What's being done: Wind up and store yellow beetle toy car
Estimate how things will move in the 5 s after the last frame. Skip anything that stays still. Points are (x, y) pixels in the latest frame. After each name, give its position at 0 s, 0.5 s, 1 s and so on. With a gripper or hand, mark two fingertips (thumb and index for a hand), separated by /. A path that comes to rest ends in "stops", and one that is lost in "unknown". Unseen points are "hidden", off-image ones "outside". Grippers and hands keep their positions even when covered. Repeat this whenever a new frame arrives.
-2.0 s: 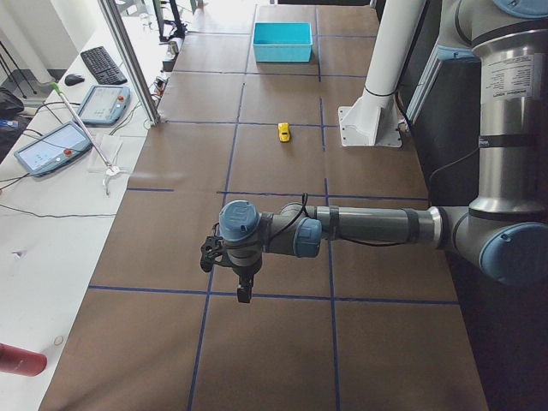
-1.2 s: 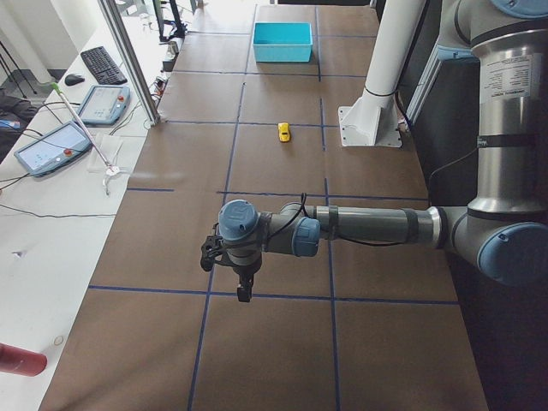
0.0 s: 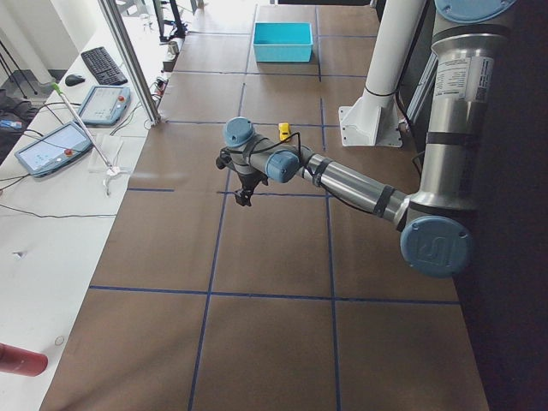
robot's left gripper: (249, 206)/(264, 187) (259, 148)/(277, 135) (278, 119)/(298, 110) (285, 104)/(304, 97) (283, 101)/(302, 96) (278, 107)/(297, 106) (275, 112)/(294, 112) (271, 119)/(290, 118) (274, 124)/(293, 123) (276, 126)/(294, 124) (278, 128)/(289, 127)

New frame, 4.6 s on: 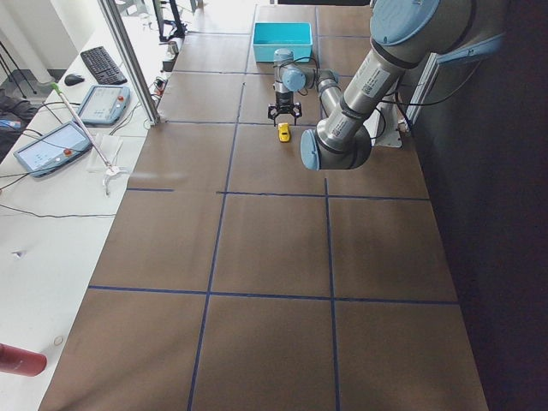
yellow beetle toy car: (283, 132) (282, 127) (280, 122) (278, 118) (276, 117) (273, 116) (272, 116) (272, 117) (272, 119) stops
robot's left gripper: (276, 126)/(293, 125) (278, 128)/(288, 128) (276, 124)/(287, 124) (273, 114)/(283, 115) (270, 109)/(280, 110) (268, 110)/(278, 110) (268, 111)/(278, 111) (268, 112)/(278, 113) (268, 115)/(278, 115) stops

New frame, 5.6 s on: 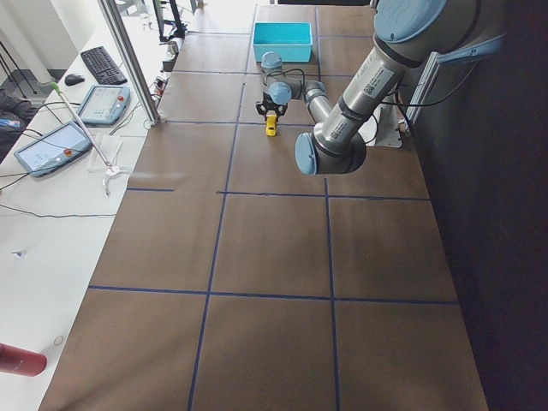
person's hand: outside outside outside outside outside outside outside outside (22, 97)/(31, 105) (51, 82)/(60, 84) (80, 68)/(89, 63)

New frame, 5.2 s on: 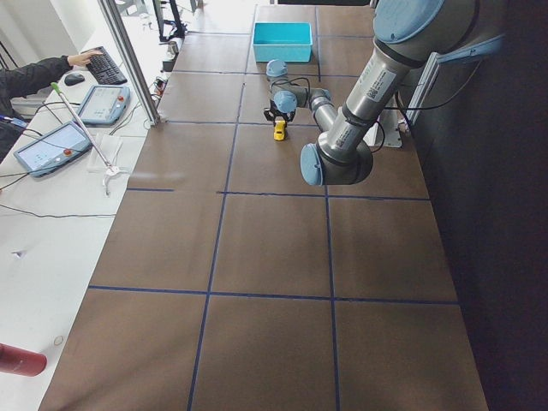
yellow beetle toy car: (279, 130) (278, 133) (278, 136) (277, 138) (277, 139) (277, 139) hidden hidden hidden (283, 68) (283, 68)
person's hand: (93, 61)/(103, 53) (84, 67)/(94, 61) (75, 72)/(86, 70) (73, 74)/(84, 74) (78, 71)/(90, 71) (93, 61)/(105, 57) (92, 61)/(105, 56) (92, 62)/(104, 57) (92, 62)/(104, 57) (91, 61)/(103, 56) (80, 62)/(88, 56)
robot's left gripper: (275, 125)/(285, 126) (275, 129)/(285, 129) (273, 131)/(283, 131) (273, 134)/(284, 135) (272, 136)/(283, 137) (271, 136)/(284, 136) (268, 134)/(287, 135) (267, 135)/(286, 135) (266, 137)/(285, 137) (261, 139)/(280, 139) (245, 150)/(265, 148)

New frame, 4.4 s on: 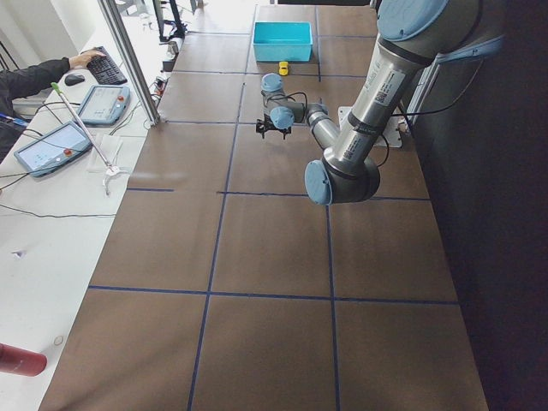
person's hand: (92, 62)/(104, 57) (87, 60)/(96, 53) (49, 71)/(56, 67) (10, 82)/(15, 82) outside outside outside outside outside outside outside
robot's left gripper: (262, 137)/(282, 138) (250, 148)/(269, 147) (234, 154)/(254, 152) (221, 157)/(242, 153) (204, 180)/(227, 173) (193, 197)/(217, 188) (198, 212)/(219, 197) (217, 213)/(228, 192) (246, 244)/(250, 220) (247, 270)/(247, 241) (246, 299)/(246, 268)
robot's right gripper: outside outside outside outside outside outside (276, 4)/outside (279, 19)/(267, 14) (283, 34)/(267, 31) (288, 47)/(271, 46) (290, 56)/(274, 55)

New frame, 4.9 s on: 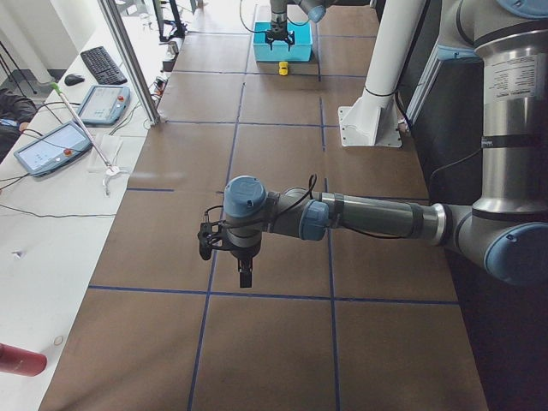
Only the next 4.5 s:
yellow beetle toy car: (283, 68) (283, 68) (283, 68) (283, 68) (283, 68) (284, 58) (285, 42) (285, 35) stops
robot's left gripper: (246, 295)/(245, 263) (248, 307)/(247, 274) (253, 310)/(253, 278) (252, 311)/(253, 278) (251, 309)/(252, 277) (250, 308)/(251, 276) (250, 307)/(251, 275) (249, 304)/(250, 272) (249, 307)/(249, 274) (232, 311)/(234, 278)
robot's right gripper: (290, 54)/(274, 53) (290, 62)/(274, 61) (292, 64)/(276, 64) (293, 66)/(278, 66) (292, 67)/(278, 67) (289, 62)/(281, 62) (291, 40)/(283, 39) (293, 30)/(285, 30) (289, 38)/(281, 38) (288, 41)/(281, 41)

